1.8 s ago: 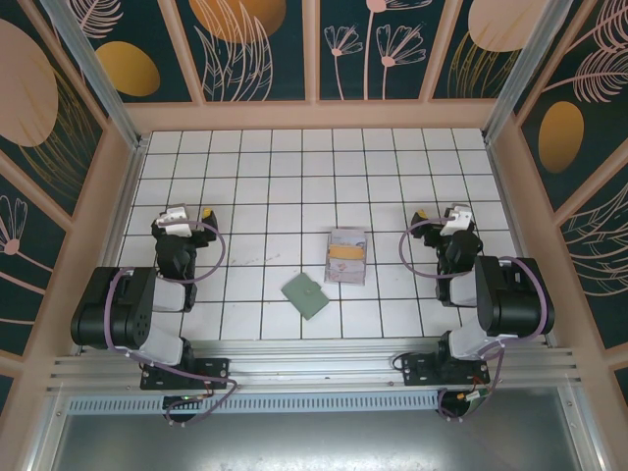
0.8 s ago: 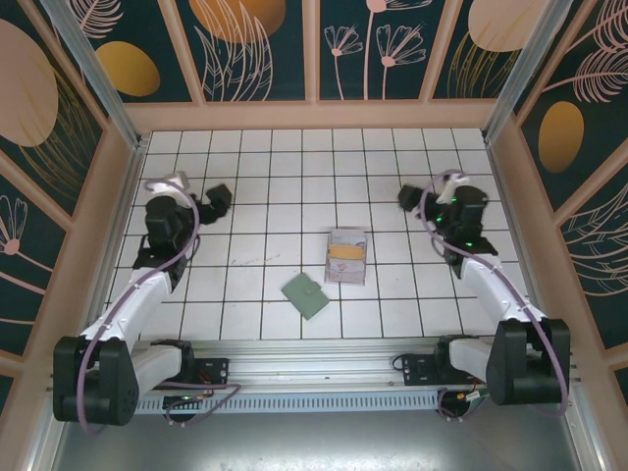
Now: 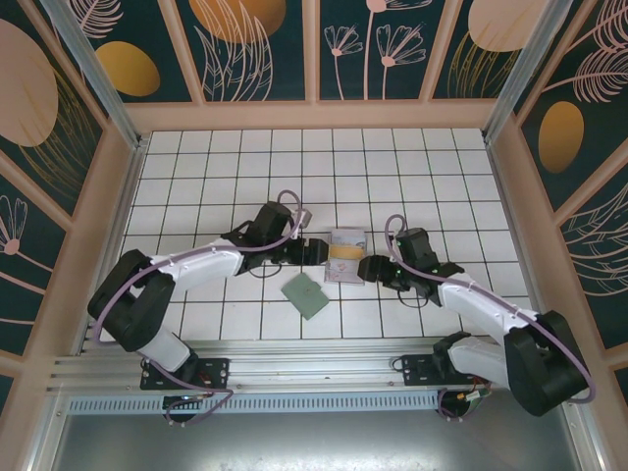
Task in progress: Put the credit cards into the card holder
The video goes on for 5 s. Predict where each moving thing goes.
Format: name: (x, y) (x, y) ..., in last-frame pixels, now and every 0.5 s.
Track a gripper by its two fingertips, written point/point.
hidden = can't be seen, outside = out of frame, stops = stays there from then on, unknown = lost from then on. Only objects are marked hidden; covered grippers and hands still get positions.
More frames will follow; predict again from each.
clear tray with cards: (346, 256) (344, 246) (339, 226) (336, 209) stops
green card holder: (305, 295) (305, 295) (305, 295) (305, 295) (305, 295) (305, 295) (306, 292) (308, 288) (311, 279) (315, 265) (316, 257)
robot's left gripper: (308, 252)/(327, 253) (318, 258)/(328, 258) (320, 228)/(331, 227) (313, 213)/(325, 212) (297, 195)/(312, 193) (261, 248)/(278, 245) (257, 251)/(274, 246) (260, 250)/(276, 245) (265, 250)/(281, 246) (292, 247)/(303, 240) (305, 250)/(311, 246)
robot's right gripper: (360, 270)/(379, 276) (355, 262)/(368, 266) (345, 239)/(357, 243) (341, 222)/(353, 225) (341, 216)/(358, 218) (303, 293)/(319, 284) (304, 295)/(319, 285) (306, 292)/(314, 286) (319, 273)/(319, 273) (324, 257)/(325, 257) (323, 248)/(323, 248)

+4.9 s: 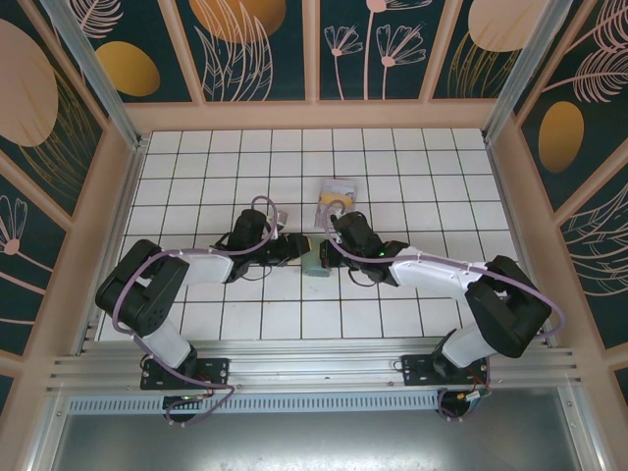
robot's left gripper: (303, 252)/(312, 246) (311, 242)/(311, 241) (300, 246)/(314, 238) (293, 243)/(309, 234) (301, 249)/(314, 242) (290, 253)/(305, 248) (290, 246)/(306, 240) (293, 246)/(306, 242) (297, 251)/(300, 250) stops
robot's right gripper: (323, 249)/(323, 249) (328, 242)/(328, 242) (342, 237)/(342, 238) (338, 233)/(338, 233) (339, 233)/(339, 233) (353, 251)/(353, 251) (353, 248)/(361, 250) (342, 236)/(351, 238) (336, 259)/(346, 262) (335, 256)/(345, 259) (319, 253)/(328, 255)

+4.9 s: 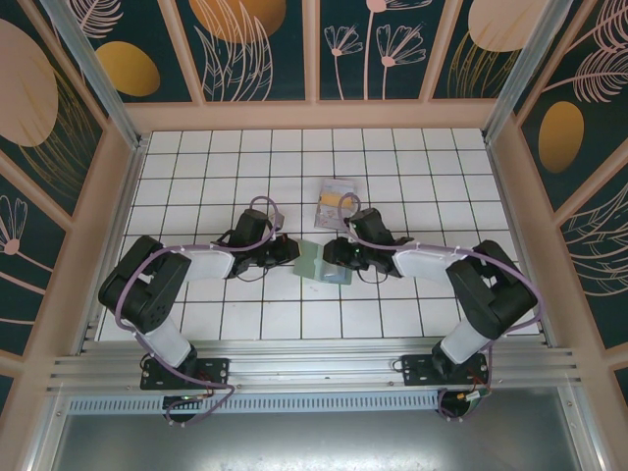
robot's left gripper: (299, 252)/(300, 251) (297, 258)/(301, 256) (289, 261)/(301, 255) (291, 261)/(302, 253) (293, 254)/(305, 247) (294, 260)/(306, 253) (292, 264)/(307, 261) (291, 266)/(305, 264) stops
robot's right gripper: (325, 255)/(334, 257) (309, 255)/(318, 258) (303, 253)/(314, 257) (303, 251)/(315, 256) (304, 244)/(316, 254) (302, 244)/(312, 256) (300, 247)/(311, 259) (305, 246)/(317, 255) (323, 254)/(340, 260) (327, 260)/(344, 266) (314, 260)/(332, 264)

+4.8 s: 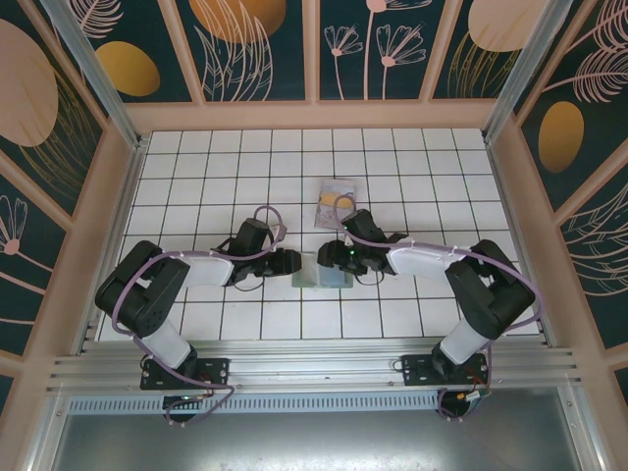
robot's right gripper: (321, 260)/(339, 265) (308, 260)/(327, 263) (302, 258)/(319, 262) (315, 252)/(334, 254) (321, 258)/(341, 259) (323, 260)/(343, 262) (326, 263)/(346, 264) (312, 263)/(332, 264) (305, 262)/(324, 265) (303, 258)/(318, 264) (298, 257)/(312, 264)

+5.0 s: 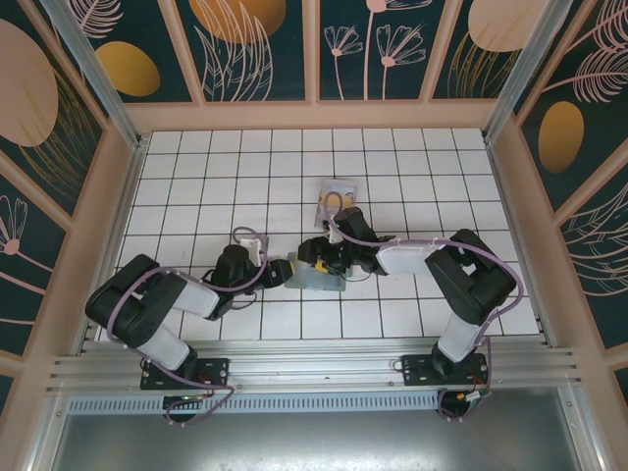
robot's left gripper: (284, 268)/(293, 266) (270, 264)/(281, 267) (293, 273)/(302, 280) (302, 281)/(310, 290) (308, 279)/(316, 289) (311, 283)/(312, 284) (311, 277)/(312, 277) stops
robot's right gripper: (298, 257)/(312, 264) (298, 257)/(312, 264) (298, 257)/(313, 265) (299, 256)/(313, 264) (299, 255)/(313, 263) (300, 255)/(314, 264) (305, 252)/(319, 261) (314, 239)/(329, 248) (313, 251)/(328, 259) (313, 252)/(327, 260) (316, 248)/(331, 256)

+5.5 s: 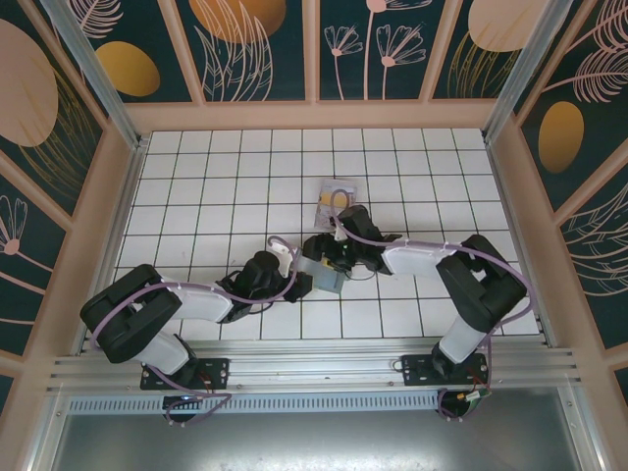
robot's left gripper: (305, 275)/(313, 278) (291, 270)/(306, 276) (278, 272)/(293, 275) (281, 266)/(295, 268) (284, 263)/(297, 265) (285, 260)/(299, 262) stops
robot's right gripper: (303, 253)/(319, 261) (289, 249)/(305, 256) (288, 249)/(304, 255) (300, 254)/(317, 261) (338, 191)/(357, 195) (345, 189)/(366, 186) (337, 191)/(358, 186) (337, 192)/(360, 186) (338, 191)/(359, 185) stops

